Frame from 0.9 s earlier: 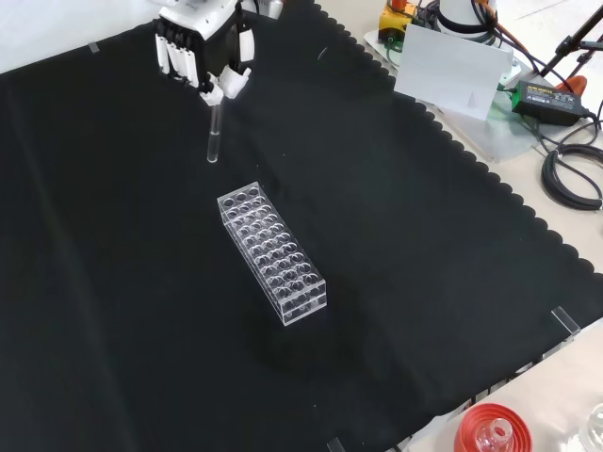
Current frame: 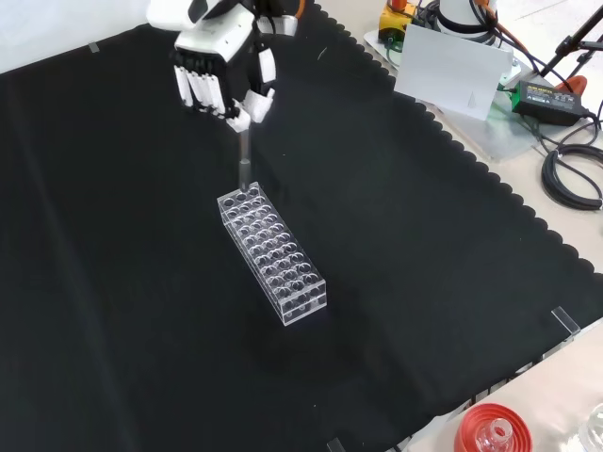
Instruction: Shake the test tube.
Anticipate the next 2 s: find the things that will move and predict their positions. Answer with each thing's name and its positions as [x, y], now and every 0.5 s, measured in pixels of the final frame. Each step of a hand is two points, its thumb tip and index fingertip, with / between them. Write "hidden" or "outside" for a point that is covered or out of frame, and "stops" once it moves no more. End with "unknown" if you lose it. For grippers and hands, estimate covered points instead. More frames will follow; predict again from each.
clear test tube: [245, 152] [231, 127] [230, 121] [248, 139] [236, 123]
white robot hand: [252, 112]/[241, 124] [239, 92]/[226, 104] [239, 87]/[225, 99] [253, 98]/[241, 111] [242, 89]/[230, 101]

